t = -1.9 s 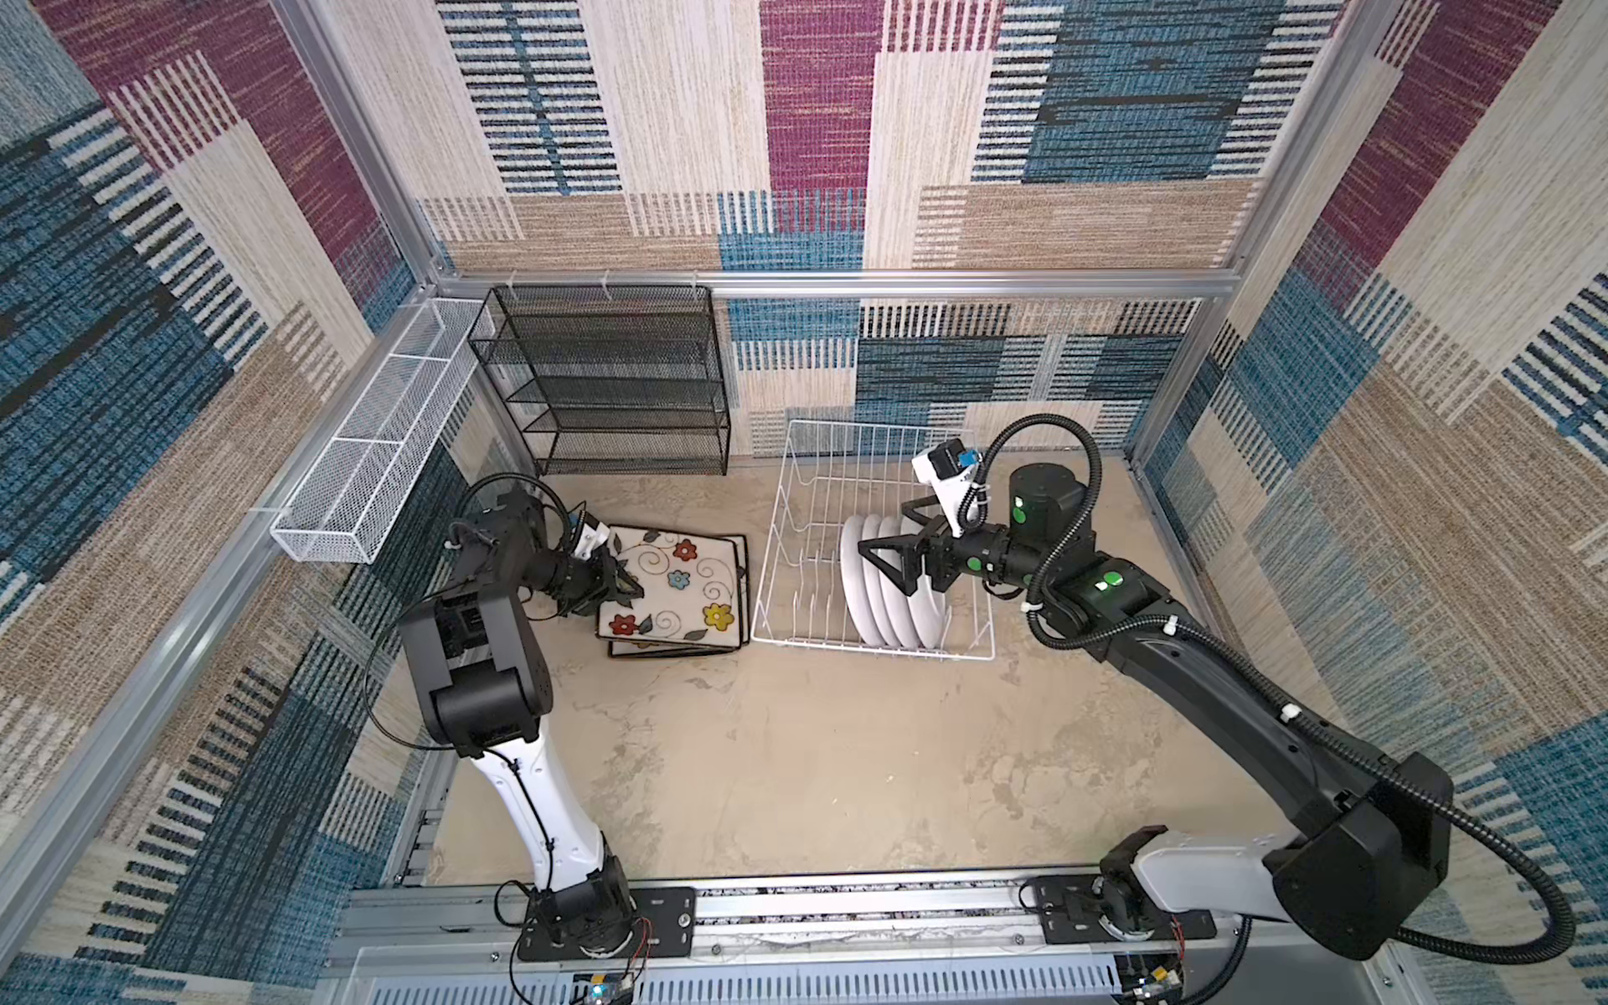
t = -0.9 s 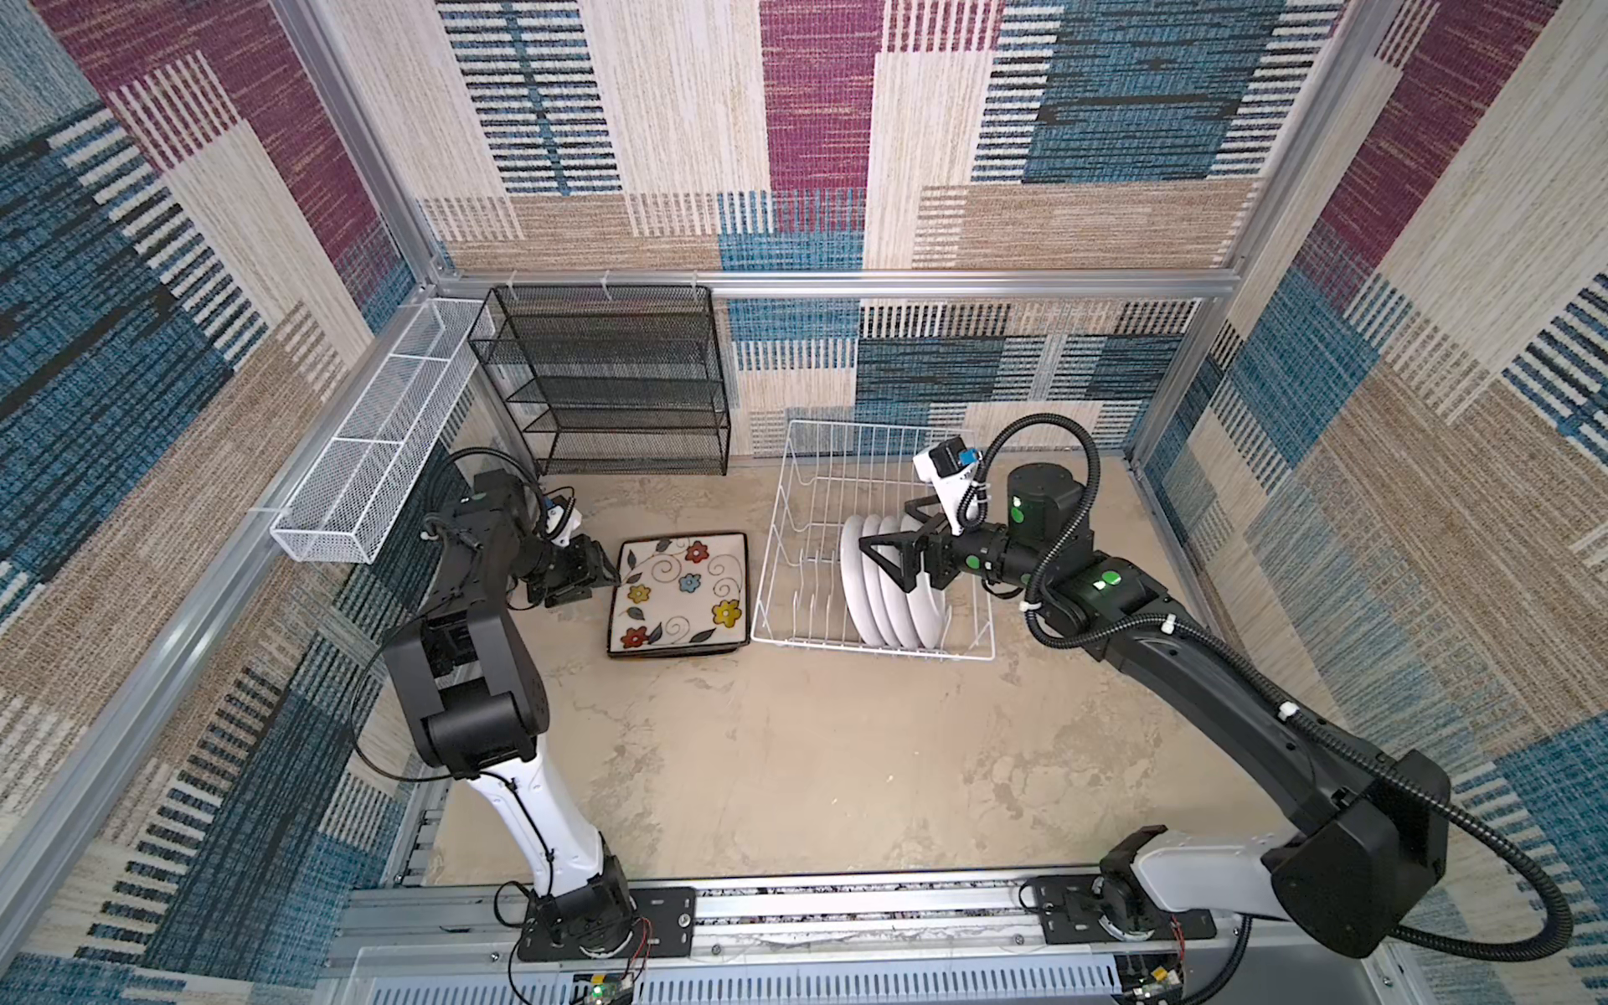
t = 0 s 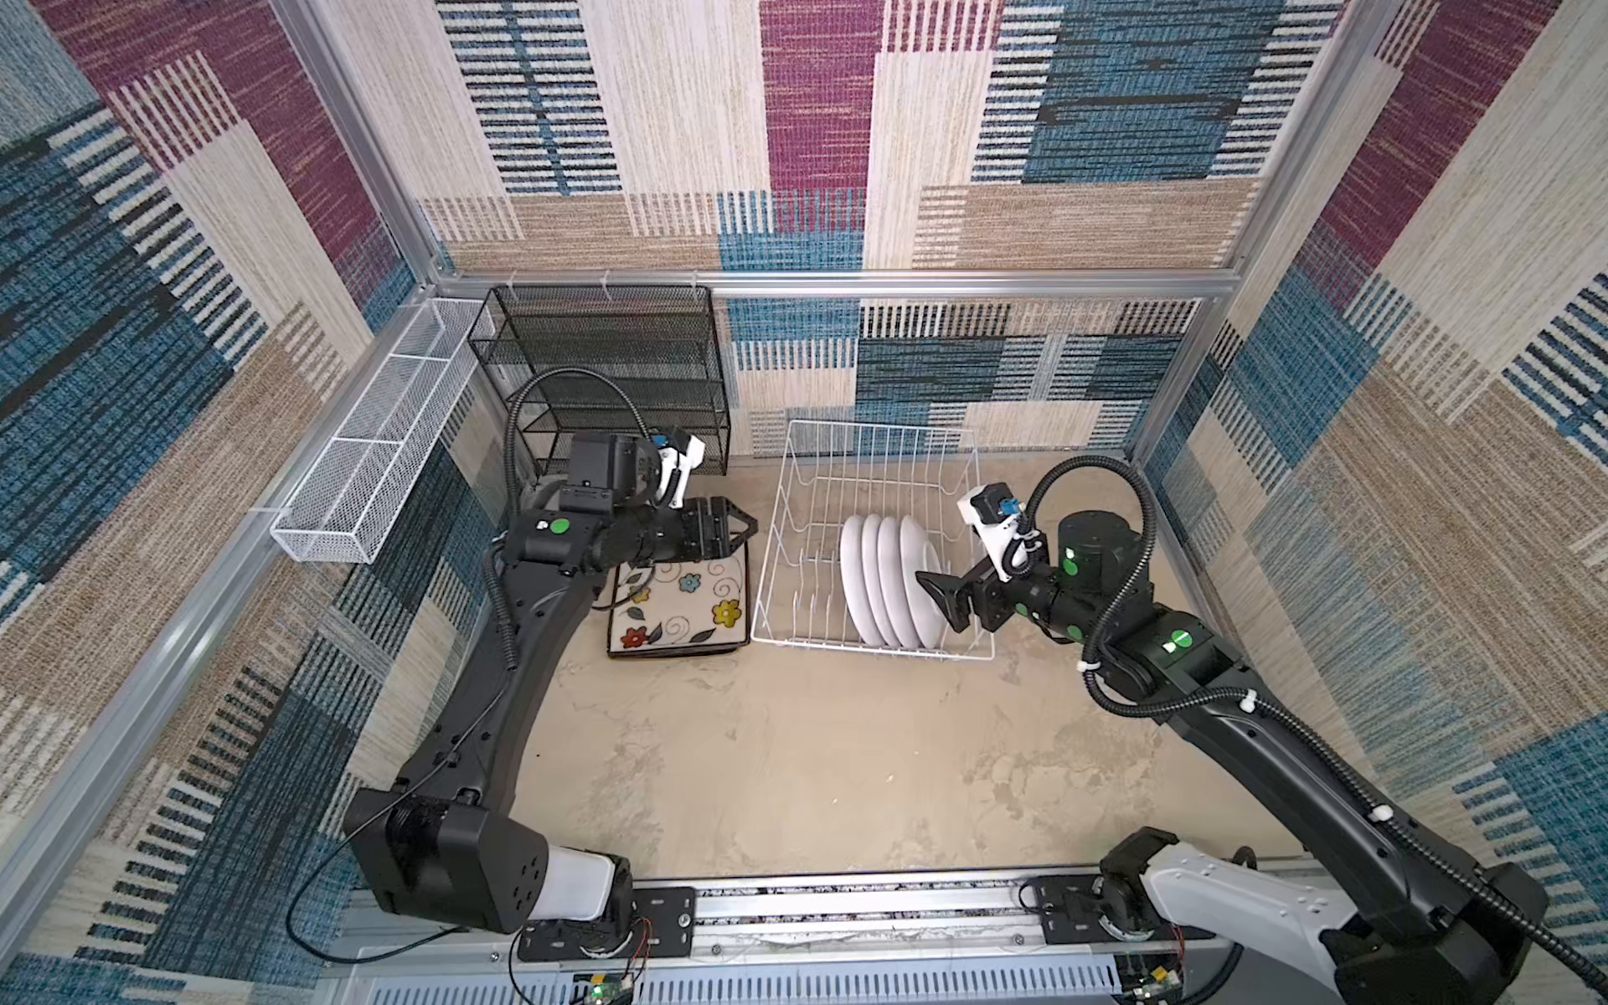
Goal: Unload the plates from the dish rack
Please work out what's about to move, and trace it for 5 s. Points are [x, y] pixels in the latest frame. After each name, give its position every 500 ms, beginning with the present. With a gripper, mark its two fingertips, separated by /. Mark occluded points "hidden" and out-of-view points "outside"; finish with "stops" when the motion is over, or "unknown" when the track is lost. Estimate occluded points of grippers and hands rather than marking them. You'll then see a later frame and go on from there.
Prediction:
white plate with black characters: [859, 580] [859, 580] [859, 580] [860, 580] [876, 572] [897, 571] [895, 581] [894, 581] [892, 575] [875, 567] [858, 553]
plate with orange sunburst: [879, 580] [879, 580] [879, 580] [880, 580] [892, 574] [914, 571] [912, 581] stops
white round plate: [900, 580] [900, 580] [900, 580] [900, 580] [908, 574] [932, 571] stops
robot's left gripper: [714, 531]/[754, 526] [802, 569]/[837, 567] [828, 562]/[853, 560] [854, 568]/[865, 567] [883, 565]/[886, 564] [904, 569]/[908, 567] [903, 575]/[906, 574] [901, 573]/[904, 572] [898, 565]/[902, 564] [890, 560]/[894, 559] [857, 547]/[861, 546]
robot's right gripper: [918, 574]/[973, 529] [925, 599]/[977, 554] [943, 593]/[996, 555] [935, 587]/[987, 552] [938, 583]/[991, 550] [945, 575]/[999, 544] [944, 565]/[999, 535] [949, 553]/[1007, 525] [952, 542]/[1011, 516] [955, 531]/[1016, 510] [946, 520]/[1004, 502]

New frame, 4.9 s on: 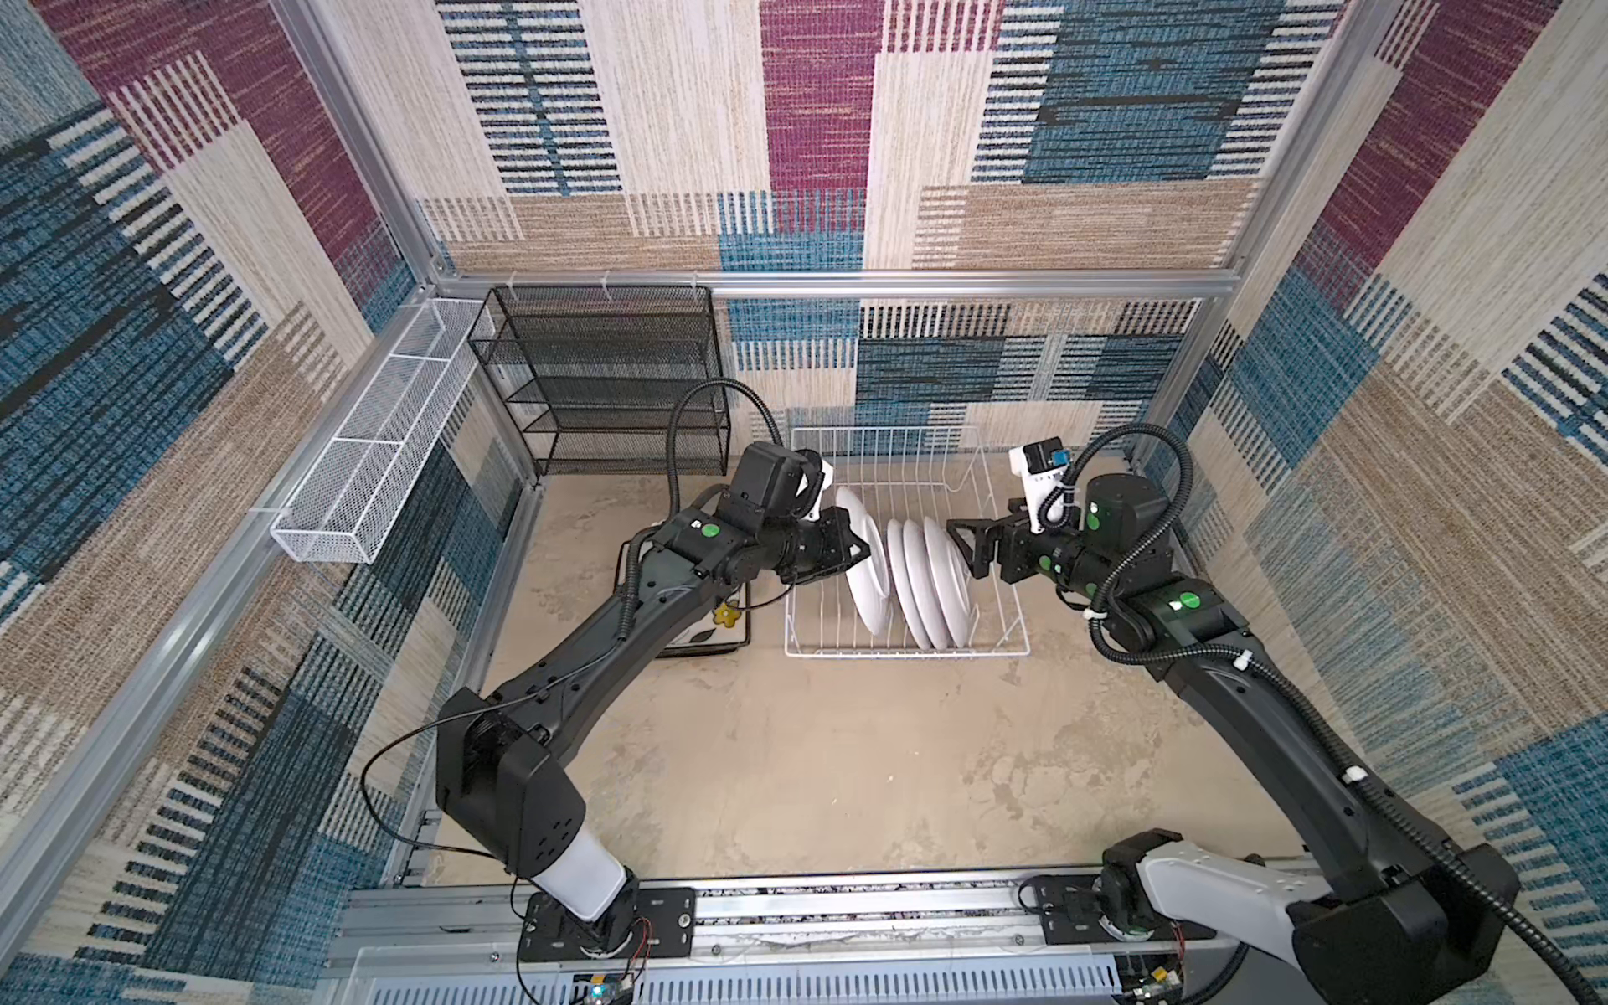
white plate with black characters: [862, 560] [842, 524] [822, 487] [845, 502] [861, 509] [863, 507] [871, 493] [882, 477] [879, 481] [871, 494] [867, 502]
robot's left gripper: [864, 551]/[868, 550] [830, 514]/[834, 515] [807, 534]/[811, 538] [837, 552]/[839, 557] [851, 556]/[851, 560] [851, 553]/[851, 558] [837, 512]/[856, 566] [738, 475]/[802, 501] [771, 497]/[807, 478] [818, 506]/[833, 490] [828, 504]/[830, 501]
robot's right gripper: [949, 524]/[1008, 505] [922, 492]/[969, 487] [918, 465]/[956, 472] [897, 457]/[926, 469] [894, 495]/[912, 505] [903, 506]/[905, 508] [914, 484]/[917, 487] [925, 471]/[928, 473] [921, 472]/[924, 474] [908, 485]/[910, 487] [905, 490]/[909, 494]

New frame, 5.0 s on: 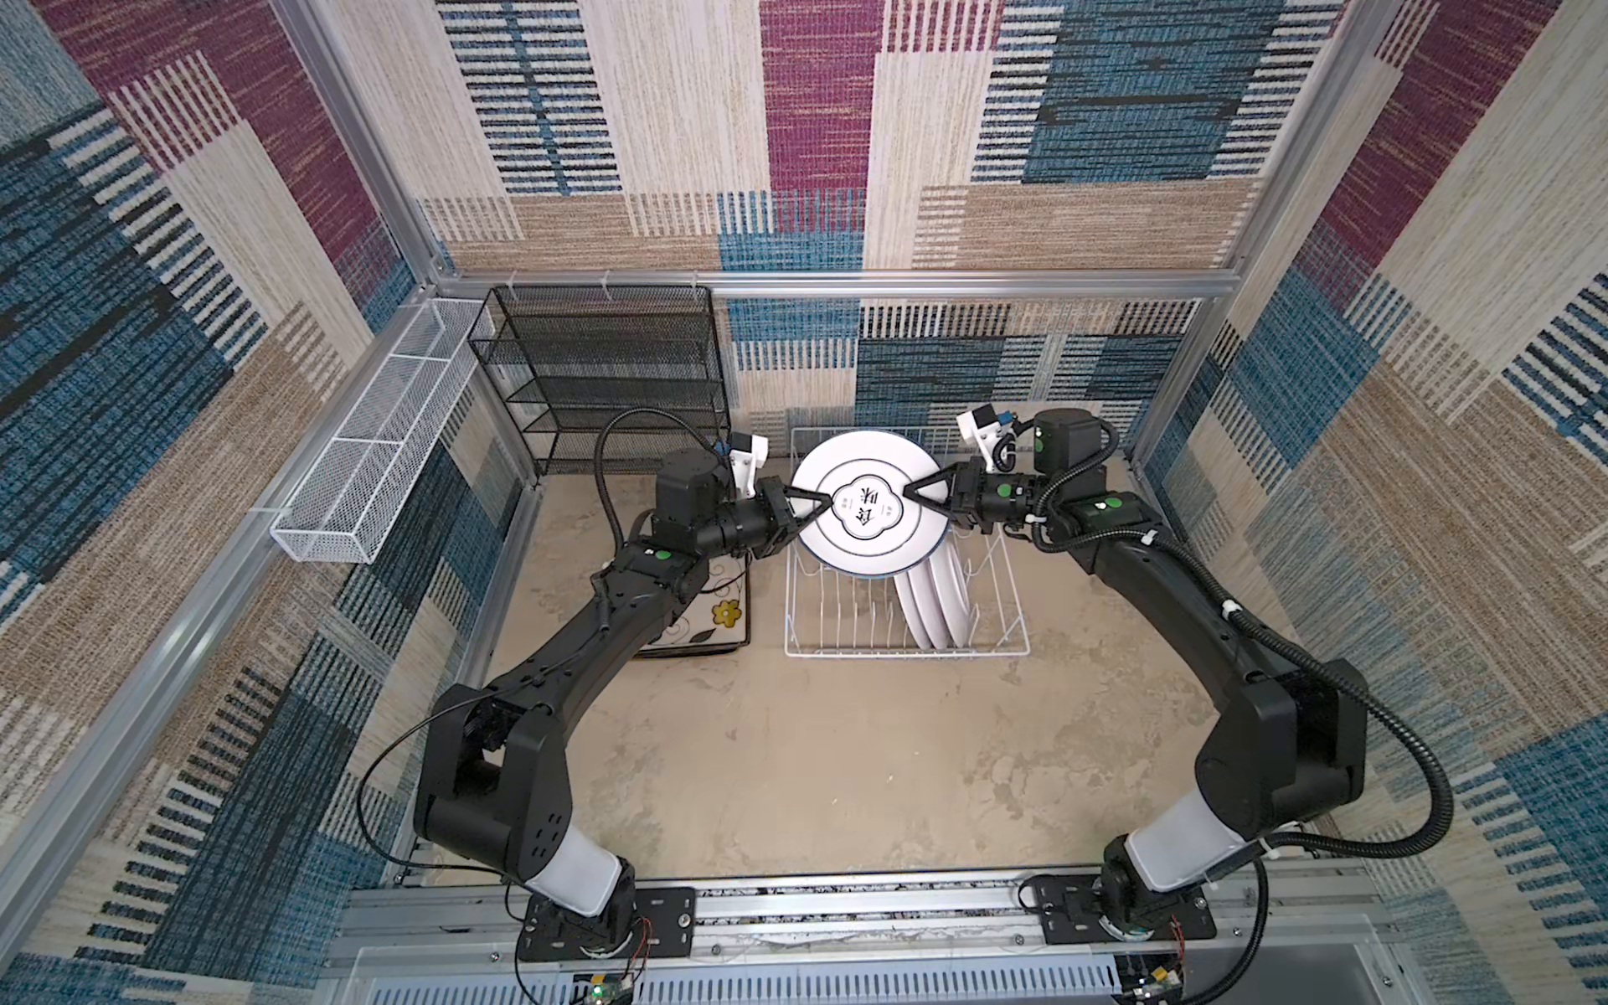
white plate with black characters: [867, 502] [862, 513] [842, 602] [824, 693] [819, 755] [828, 761] [839, 753] stops
robot's left gripper: [828, 504]/[830, 501] [819, 513]/[821, 510] [797, 570]/[799, 568] [781, 681]/[784, 679] [775, 749]/[778, 747] [788, 747]/[791, 745] [805, 736]/[809, 733] [791, 745]/[818, 729] [758, 741]/[798, 724] [746, 653]/[795, 639] [794, 593]/[843, 581]
robot's right gripper: [905, 490]/[909, 494] [920, 469]/[952, 478] [962, 537]/[1009, 497] [966, 627]/[1002, 558] [958, 686]/[978, 608] [952, 706]/[968, 631] [944, 698]/[963, 626] [940, 690]/[960, 620] [941, 682]/[965, 613] [941, 663]/[974, 601] [939, 649]/[978, 592]

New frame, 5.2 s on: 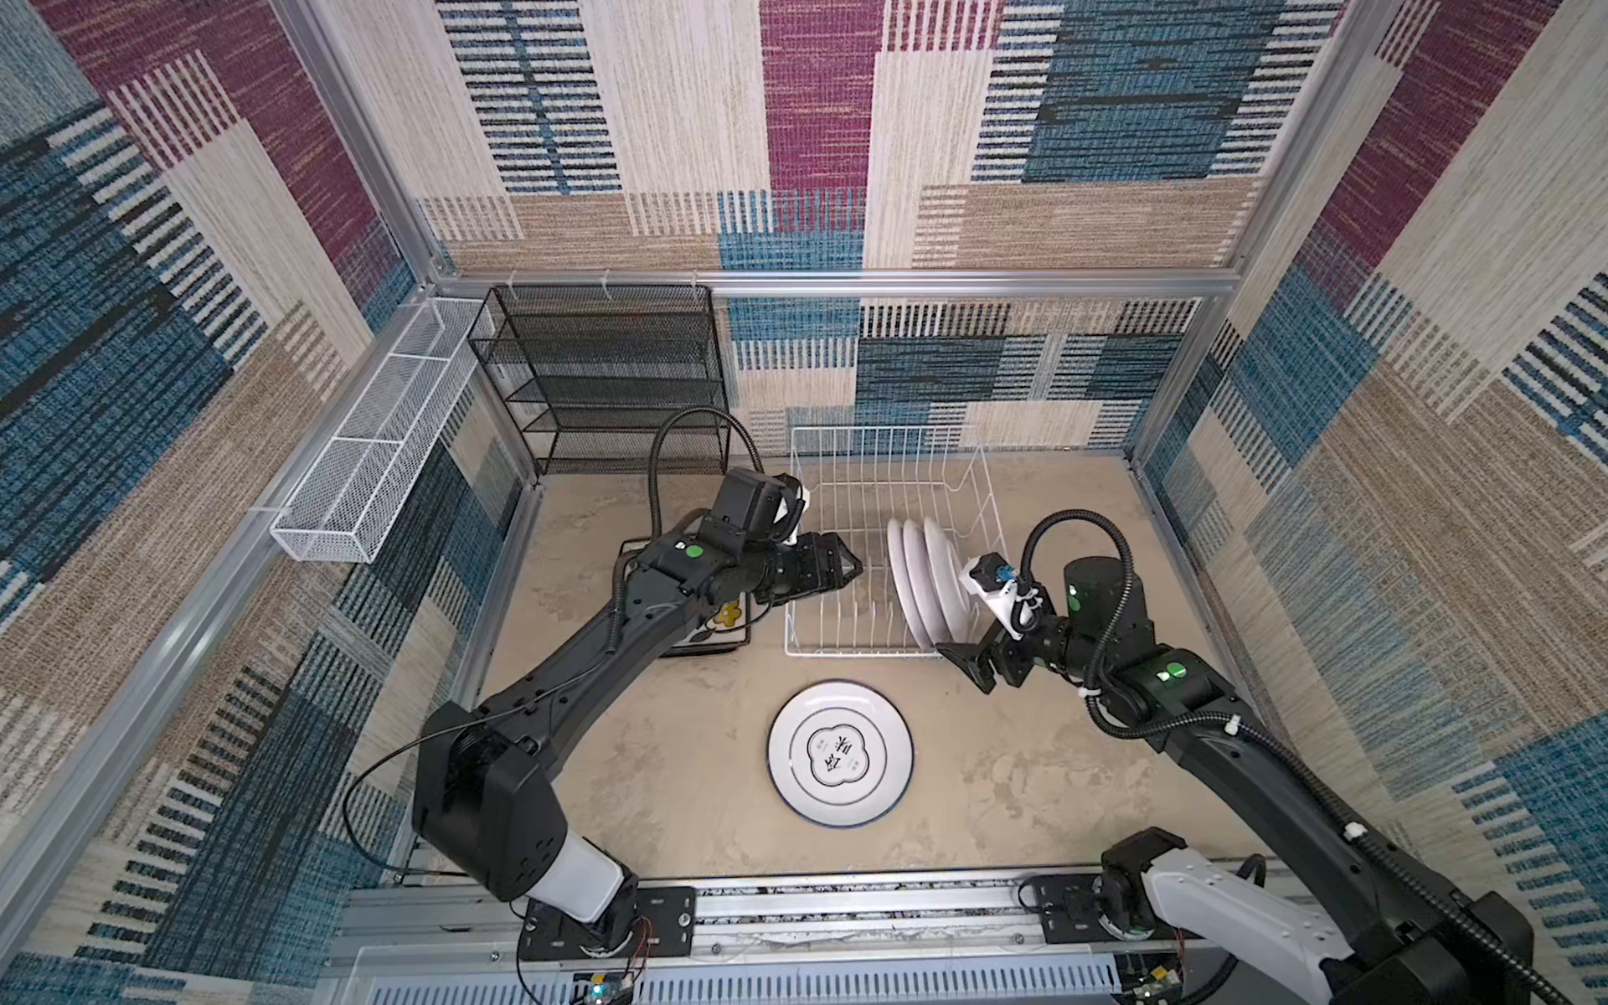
robot's left gripper: [819, 581]/[861, 569] [865, 569]/[897, 558] [884, 571]/[902, 565] [895, 576]/[910, 570] [910, 577]/[915, 574] [915, 577]/[918, 575] [914, 578]/[918, 576] [914, 570]/[917, 568] [910, 562]/[913, 560] [902, 555]/[906, 554] [887, 549]/[891, 547]
robot's right gripper: [938, 646]/[978, 592] [946, 637]/[989, 589] [950, 629]/[995, 582] [950, 626]/[996, 580] [954, 622]/[1001, 577] [956, 612]/[1005, 567] [961, 602]/[1013, 557] stops

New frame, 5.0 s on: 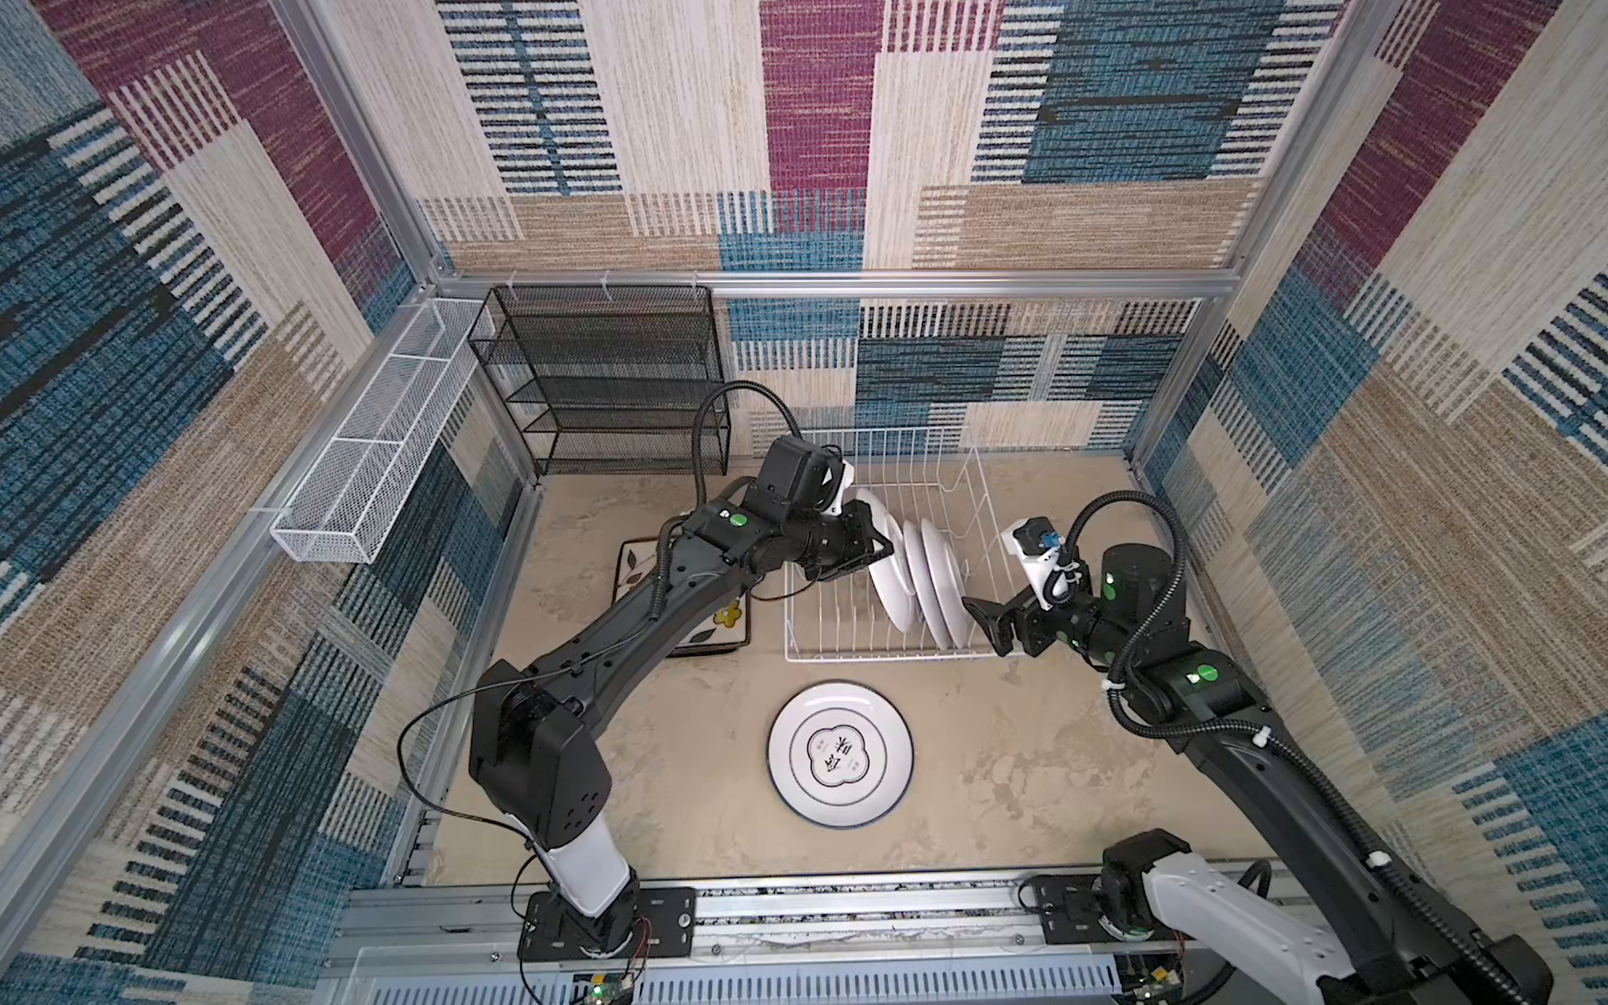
plate with orange sunburst: [887, 560] [848, 533] [819, 475] [837, 510] [837, 518] [840, 525] [843, 523] [846, 517] [871, 503] stops
robot's left gripper: [887, 549]/[891, 547] [853, 532]/[857, 530] [820, 509]/[824, 511] [819, 565]/[822, 569] [829, 568]/[830, 573] [829, 573]/[829, 578] [830, 571]/[829, 576] [825, 542]/[834, 585] [794, 524]/[839, 580] [749, 523]/[805, 522] [816, 524]/[837, 516]
robot's right gripper: [964, 600]/[1018, 557] [959, 577]/[1015, 547] [944, 506]/[996, 509] [918, 467]/[952, 487] [889, 498]/[916, 514] [883, 524]/[895, 532] [888, 531]/[890, 533] [888, 523]/[891, 525] [924, 501]/[926, 504] stops

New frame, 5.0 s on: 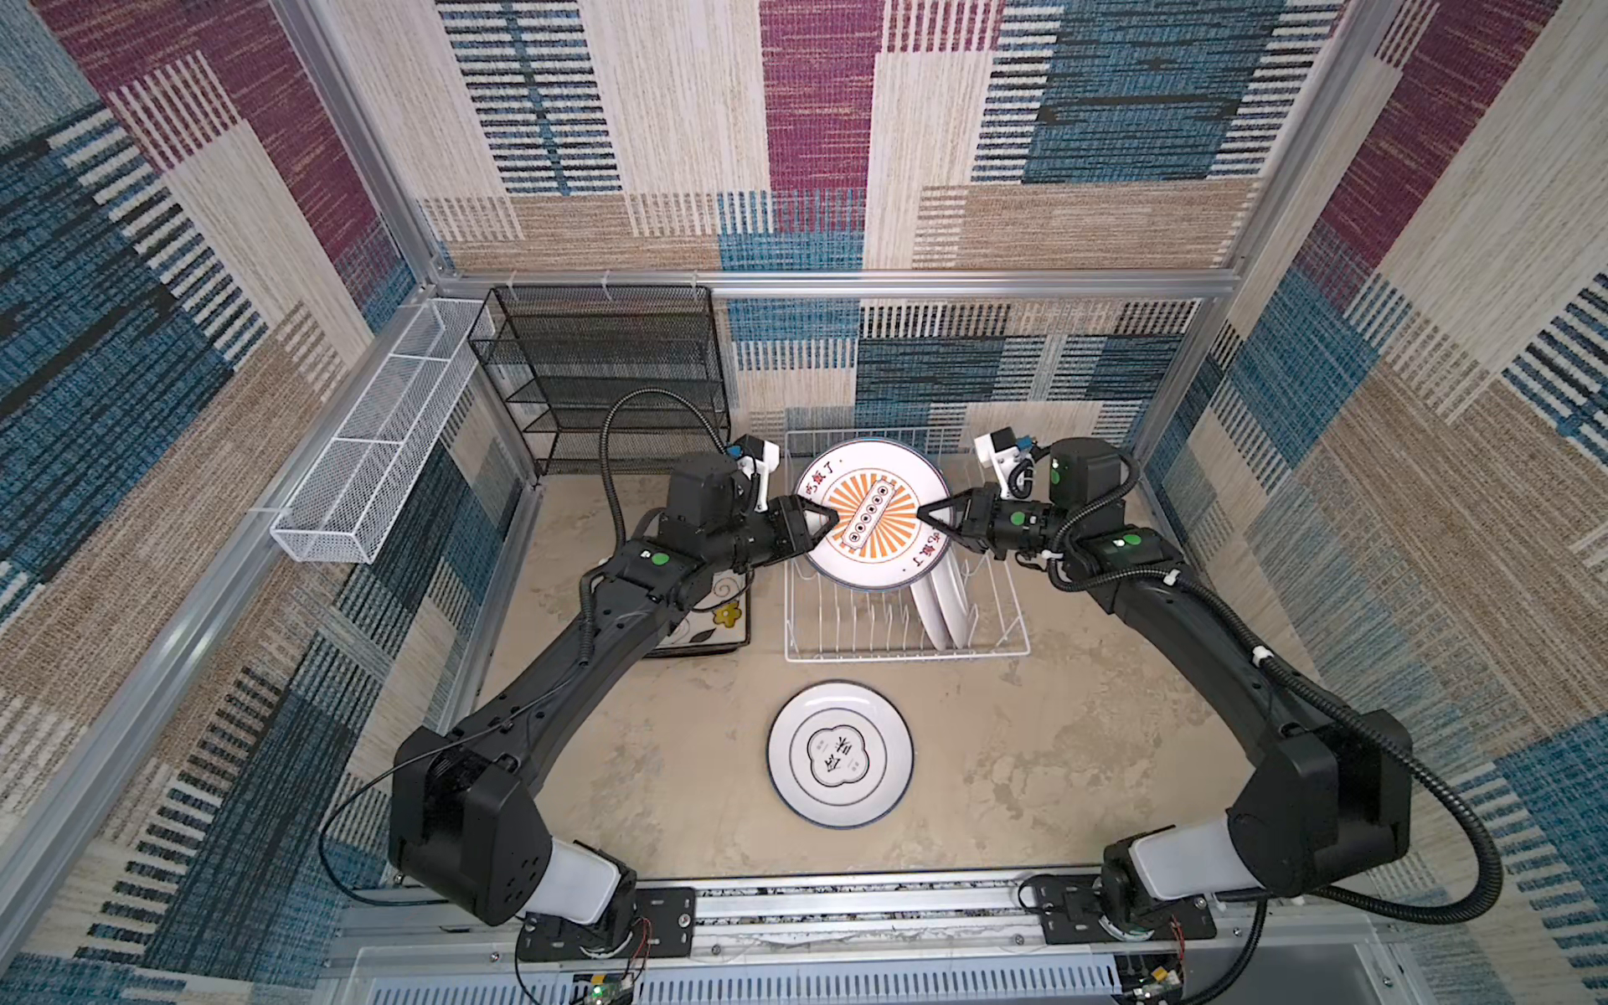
plate with orange sunburst: [874, 513] [870, 521] [866, 529] [852, 580] [840, 668] [825, 739] [827, 743] stops
robot's left gripper: [816, 524]/[837, 516] [824, 516]/[827, 514] [818, 521]/[821, 519] [795, 578]/[798, 577] [786, 663]/[789, 662] [771, 738]/[774, 737] [770, 762]/[773, 760] [779, 745]/[782, 744] [780, 741]/[789, 736] stops
robot's right gripper: [919, 512]/[921, 514] [918, 512]/[920, 514] [926, 493]/[953, 499] [948, 564]/[990, 524] [953, 639]/[980, 570] [943, 696]/[954, 619] stops

